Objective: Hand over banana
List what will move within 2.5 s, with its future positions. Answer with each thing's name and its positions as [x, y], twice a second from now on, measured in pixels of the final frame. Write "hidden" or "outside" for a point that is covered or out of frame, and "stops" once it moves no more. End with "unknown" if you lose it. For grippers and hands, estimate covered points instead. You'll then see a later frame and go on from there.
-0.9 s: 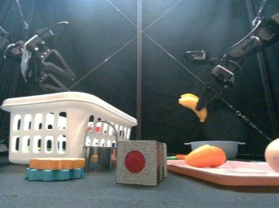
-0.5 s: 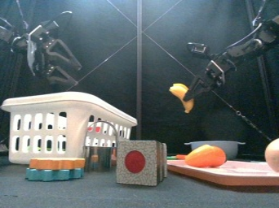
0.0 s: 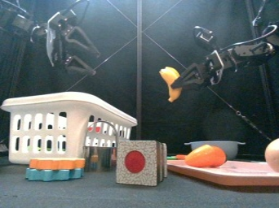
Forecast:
yellow toy banana: [171, 83] [154, 75] [152, 73] [152, 73] [151, 74] [151, 75]
robot's left gripper: [86, 55] [111, 58] [121, 60] [131, 57] [139, 59] [141, 58]
robot's right gripper: [182, 80] [164, 73] [162, 71] [161, 70] [161, 72] [161, 73]

